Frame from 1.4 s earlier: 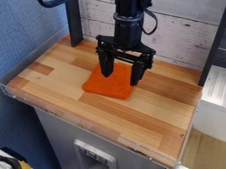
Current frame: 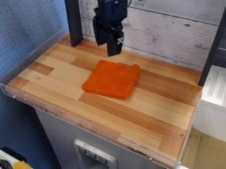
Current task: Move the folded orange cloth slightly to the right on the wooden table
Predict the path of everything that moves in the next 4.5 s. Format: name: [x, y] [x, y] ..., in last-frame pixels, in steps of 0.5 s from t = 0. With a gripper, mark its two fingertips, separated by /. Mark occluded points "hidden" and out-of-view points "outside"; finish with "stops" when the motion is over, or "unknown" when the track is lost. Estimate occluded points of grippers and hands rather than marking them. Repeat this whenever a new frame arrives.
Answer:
folded orange cloth: [112, 80] [112, 80] [112, 80] [112, 80] [116, 78] [121, 77] [126, 76] [130, 77] stops
black robot gripper: [101, 45]/[113, 55] [102, 52]/[111, 61] [104, 59]/[108, 67] [105, 66]/[106, 72] [106, 69]/[107, 73] [107, 71]/[109, 73] [109, 69]/[114, 71] [112, 61]/[121, 63] [101, 49]/[116, 52] [92, 39]/[111, 44]

